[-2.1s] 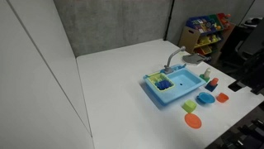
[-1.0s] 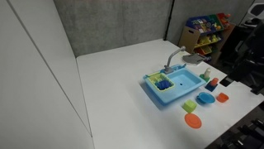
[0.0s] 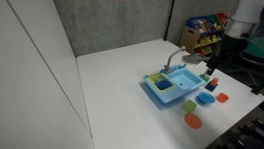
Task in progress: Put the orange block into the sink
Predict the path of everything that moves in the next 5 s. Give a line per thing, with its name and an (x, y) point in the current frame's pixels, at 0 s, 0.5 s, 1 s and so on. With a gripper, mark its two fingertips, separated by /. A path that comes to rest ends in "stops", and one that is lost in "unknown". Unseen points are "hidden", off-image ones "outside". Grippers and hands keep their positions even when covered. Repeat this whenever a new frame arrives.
orange cylindrical block: (214, 82) (214, 82) (214, 82) (214, 82) (214, 82) (214, 82) (214, 82) (214, 82) (214, 82) (214, 81) (211, 77)
gripper: (223, 70)/(210, 75) (224, 63)/(210, 65) (228, 62)/(213, 62) (228, 65)/(213, 65) (229, 67)/(214, 66) (231, 71)/(216, 71) (229, 77)/(214, 76) (225, 80)/(211, 78) (221, 81)/(211, 80) (217, 80)/(212, 79) (215, 75)/(210, 74)

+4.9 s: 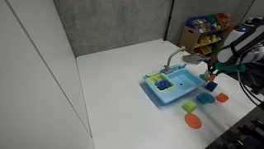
orange cylindrical block: (212, 77) (206, 71) (201, 72) (195, 73) (190, 74) (184, 75) (181, 79) (181, 82) stops
gripper: (216, 76)/(210, 75) (210, 68)/(205, 68) (199, 70)/(194, 70) (197, 71)/(192, 71) (194, 72)/(189, 72) (186, 72)/(181, 72) (185, 76)/(180, 76) (185, 79)/(180, 79) (184, 80)/(178, 80) (187, 76)/(176, 75) (191, 71)/(180, 70)

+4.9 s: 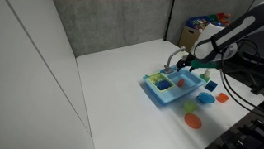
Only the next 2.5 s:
gripper: (189, 72)/(178, 71) (198, 68)/(186, 68) (212, 61)/(199, 62) (230, 50)/(216, 52) (247, 31)/(232, 34) (251, 25)/(236, 28)

